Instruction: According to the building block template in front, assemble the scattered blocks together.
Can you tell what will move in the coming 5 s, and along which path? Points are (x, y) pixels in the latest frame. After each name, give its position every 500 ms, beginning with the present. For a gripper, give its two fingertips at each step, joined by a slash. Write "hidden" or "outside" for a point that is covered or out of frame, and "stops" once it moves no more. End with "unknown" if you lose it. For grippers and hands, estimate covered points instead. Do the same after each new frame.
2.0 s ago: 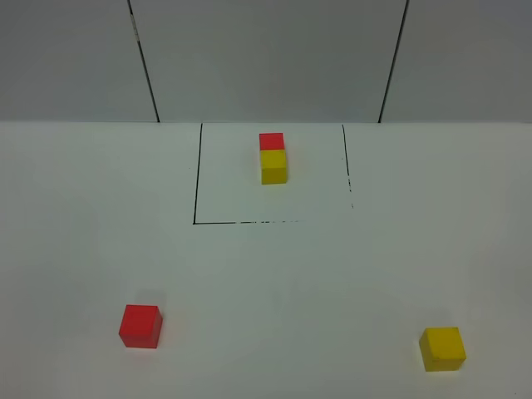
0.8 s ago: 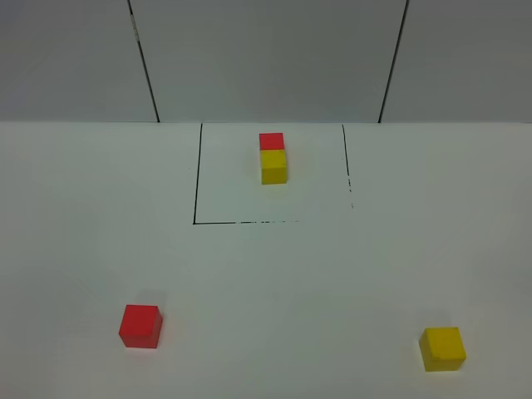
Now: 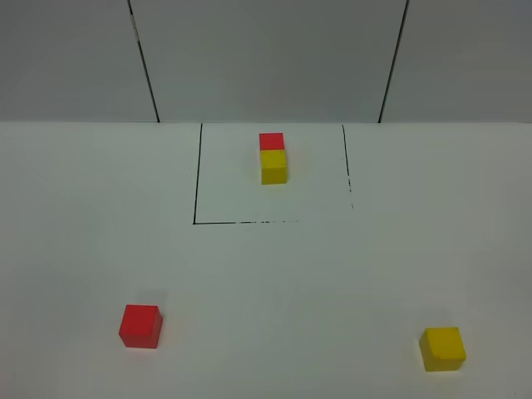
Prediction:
red cube: (141, 326) (141, 326) (141, 326) (141, 326) (141, 326) (141, 326) (141, 326) (141, 326) (141, 326) (141, 324) (142, 287)
left gripper: outside outside outside outside outside outside (76, 313)/(150, 313) (90, 328)/(166, 324) (105, 338)/(175, 336) (115, 340)/(160, 339) (120, 297)/(160, 304)

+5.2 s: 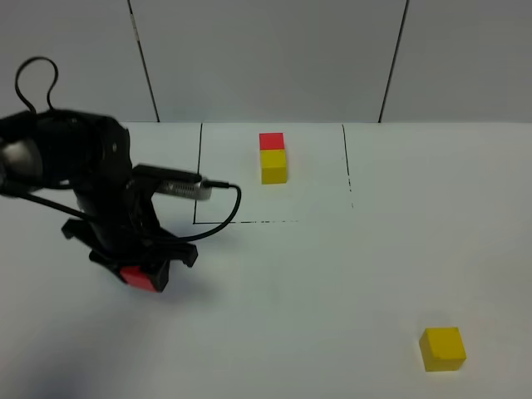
red cube: (142, 272) hidden hidden (273, 236) (282, 260) (286, 268) stops
left gripper: (122, 280)/(160, 290) (182, 221)/(194, 206) (229, 246)/(236, 225) (266, 266)/(271, 241) (274, 288)/(279, 264) (278, 296)/(284, 267) (279, 298)/(286, 262) (286, 284)/(292, 243) (282, 237)/(290, 202) (184, 169)/(201, 155) (54, 129)/(73, 133)

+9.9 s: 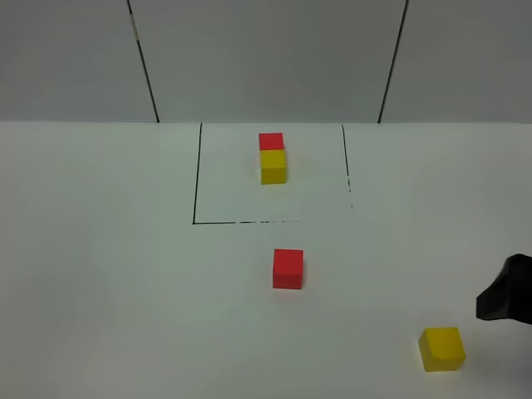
yellow cube: (442, 348) (442, 348) (442, 348) (442, 348) (442, 348) (442, 348) (436, 340) (411, 293) hidden hidden (325, 271)
right gripper: (479, 313)/(530, 316) (431, 348)/(523, 349) (406, 348)/(494, 354) (396, 371)/(482, 375) (396, 375)/(477, 379) (416, 377)/(473, 377) (417, 360)/(453, 358) (394, 314)/(426, 295) (334, 282)/(336, 257) (326, 301)/(327, 275) (325, 303)/(326, 277)

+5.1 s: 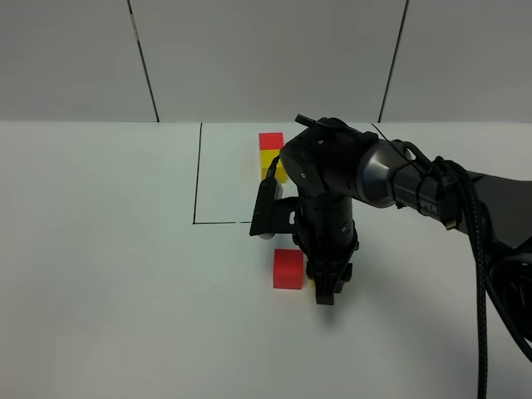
right gripper: (325, 303)/(326, 277) (325, 305)/(324, 273) (324, 306)/(323, 269) (325, 306)/(323, 268) (327, 306)/(324, 268) (328, 300)/(323, 262) (328, 254)/(314, 227) (343, 201)/(327, 183) (386, 176)/(376, 156) (383, 207)/(366, 181) (346, 227)/(320, 204)

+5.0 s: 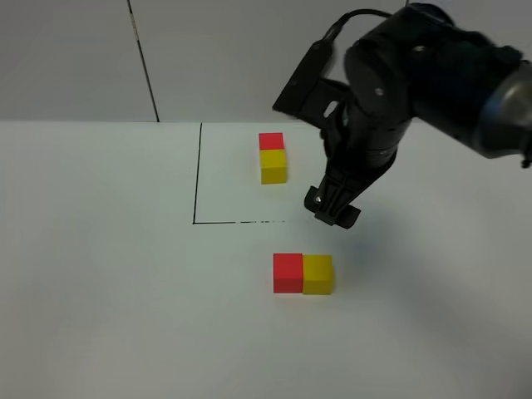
yellow cube: (318, 274) (318, 274) (318, 274) (318, 274) (318, 274) (318, 274) (318, 273) (310, 275) (301, 276) (299, 270) (289, 269)
right gripper: (346, 227)/(320, 204) (305, 255)/(297, 222) (288, 285)/(291, 244) (294, 296)/(297, 253) (301, 300)/(304, 256) (297, 307)/(302, 263) (300, 301)/(302, 266) (290, 298)/(303, 263) (279, 282)/(311, 260) (278, 268)/(315, 263) (270, 265)/(306, 264)

